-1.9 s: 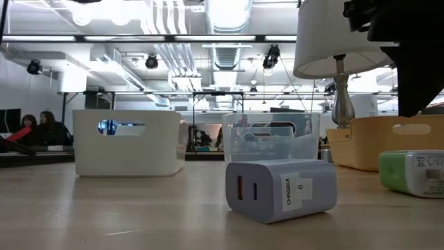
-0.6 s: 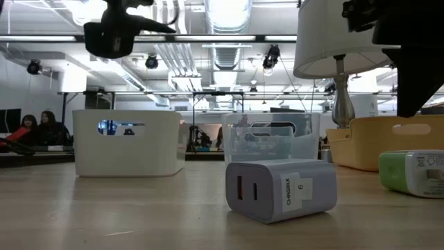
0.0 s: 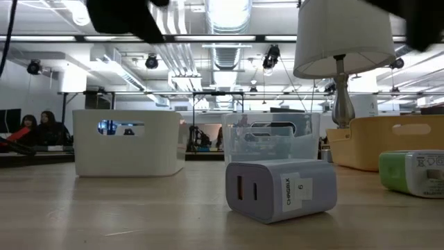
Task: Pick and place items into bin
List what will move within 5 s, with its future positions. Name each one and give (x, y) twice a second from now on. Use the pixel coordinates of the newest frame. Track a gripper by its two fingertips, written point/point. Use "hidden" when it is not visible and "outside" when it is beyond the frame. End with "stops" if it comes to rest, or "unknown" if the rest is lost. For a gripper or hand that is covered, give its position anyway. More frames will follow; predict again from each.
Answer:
lavender USB charger: (281, 191) (281, 191) (281, 191) (282, 191) (283, 190) (281, 115) (281, 71) (275, 116) (270, 160) stops
robot's left gripper: (164, 34)/outside (100, 32)/outside (78, 53)/(75, 25) (77, 54)/(72, 26) (78, 54)/(73, 26) (81, 51)/(76, 23) (84, 50)/(80, 23) stops
robot's right gripper: outside/(404, 55) (364, 83)/(285, 99) (276, 157)/(228, 146) (303, 196)/(242, 173) (304, 195)/(264, 180) (282, 59)/(272, 67) (259, 80)/(274, 82) (253, 103)/(274, 104) (393, 71)/(424, 76) (379, 140)/outside (388, 190)/outside

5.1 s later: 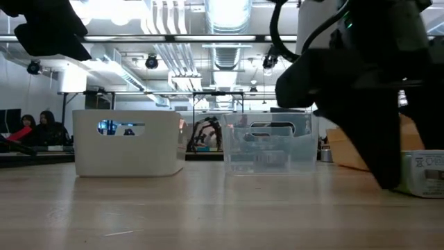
green and white charger: (418, 174) (405, 156) (340, 119) (264, 100) (250, 159) (250, 159) (250, 159) (249, 159) (248, 159) (246, 158) (241, 158)
clear plastic bin: (271, 144) (271, 144) (271, 144) (271, 144) (271, 144) (271, 144) (271, 144) (269, 144) (267, 144) (263, 144) (257, 144)
flat white box with green edge: hidden hidden hidden hidden hidden hidden hidden hidden hidden (426, 194) (406, 194)
robot's left gripper: (87, 50)/(83, 24) (87, 50)/(83, 24) (88, 50)/(84, 24) (90, 49)/(87, 23) (90, 50)/(87, 24) (103, 25)/outside outside (353, 24)/(353, 24) (341, 71)/(341, 71) (316, 114)/(316, 114) (325, 89)/(325, 89)
robot's right gripper: (393, 192)/outside (415, 188)/(442, 184) (290, 52)/(310, 60) (255, 84)/(275, 89) (346, 30)/(335, 46) outside outside outside outside outside outside

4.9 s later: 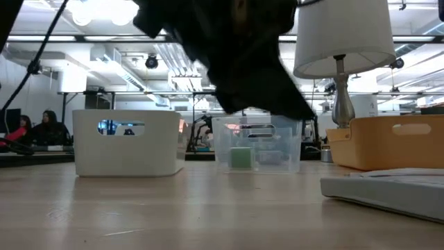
flat white box with green edge: (406, 194) (406, 194) (406, 194) (406, 194) (407, 194) (413, 194) (418, 194) (441, 194) (441, 194) (427, 195) (400, 198)
robot's left gripper: (314, 108)/(314, 108) (329, 94)/(329, 94) (297, 116)/(297, 116) (223, 106)/(223, 106) (218, 96)/(218, 96) (223, 92)/(223, 92) (236, 83)/(236, 83) (264, 61)/(264, 61) (358, 58)/(358, 58) (387, 149)/(387, 149) (388, 164)/(388, 164)
robot's right gripper: outside outside (426, 140)/(435, 142) (340, 153)/(346, 154) (348, 172)/(354, 174) (434, 125)/(439, 131) (339, 183)/(343, 184) (416, 81)/(419, 87) outside outside outside

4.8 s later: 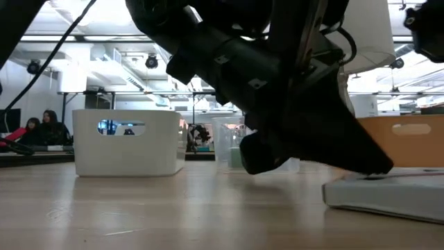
flat white box with green edge: (406, 196) (391, 201) (376, 206) (375, 206) (372, 207) (361, 209) (350, 203) (350, 164) (358, 151) (365, 139) (380, 111)
robot's left gripper: (392, 155)/(392, 155) (383, 171)/(383, 171) (350, 133)/(350, 133) (313, 153)/(313, 153) (320, 159)/(320, 159) (310, 182)/(310, 182) (300, 216)/(300, 216) (301, 176)/(301, 176) (313, 171)/(313, 171) (309, 174)/(309, 174) (302, 100)/(302, 100)
robot's right gripper: outside outside outside (429, 151)/outside (384, 163)/(435, 185) (374, 172)/(429, 205) (327, 134)/(371, 166) (303, 85)/(342, 123) (293, 77)/(337, 122) (327, 123)/(352, 143) (346, 79)/(351, 84)

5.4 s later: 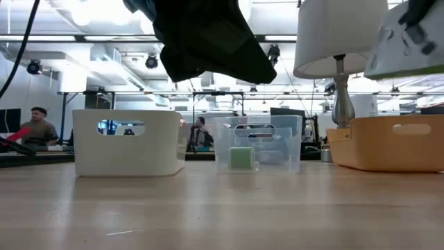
flat white box with green edge: (414, 40) (391, 89) (373, 129) (376, 134) (379, 138) (382, 142) stops
flat white box with certification marks: hidden hidden hidden hidden hidden hidden hidden hidden (271, 215) (264, 215) (259, 215)
orange plastic bin: (394, 143) (394, 143) (393, 143) (385, 143) (378, 144) (373, 144) stops
robot's left gripper: (276, 66)/(276, 66) (268, 66)/(268, 66) (262, 73)/(262, 73) (256, 83)/(256, 83) (251, 91)/(251, 91) (258, 89)/(258, 89) (293, 57)/(293, 57) (292, 59)/(292, 59) (291, 61)/(291, 61) (158, 124)/(158, 124) (187, 60)/(186, 57)
robot's right gripper: (415, 25)/(421, 26) (393, 75)/(397, 76) (353, 119)/(356, 120) (357, 120)/(363, 122) (362, 112)/(381, 115) outside outside outside outside outside outside

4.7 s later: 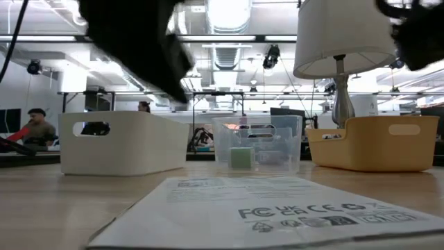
flat white box with certification marks: (259, 215) (259, 215) (259, 215) (265, 215) (281, 215) (290, 214) (271, 219) (246, 223) (229, 220) (269, 146) (298, 97)
robot's left gripper: (187, 98)/(187, 98) (161, 47)/(163, 12) (84, 72)/outside (141, 195)/(191, 134) (223, 119)/(265, 52) (221, 181)/(268, 116) (169, 217)/(229, 142) (106, 244)/(168, 163) (103, 241)/(161, 163) (67, 217)/(120, 126) outside
robot's right gripper: outside outside (379, 89)/(421, 123) (361, 81)/(408, 120) (355, 136)/(401, 172) (359, 140)/(404, 175) (344, 112)/(390, 156) (286, 163)/(338, 207) (217, 164)/(279, 216) (187, 116)/(197, 127) (317, 31)/(320, 34)

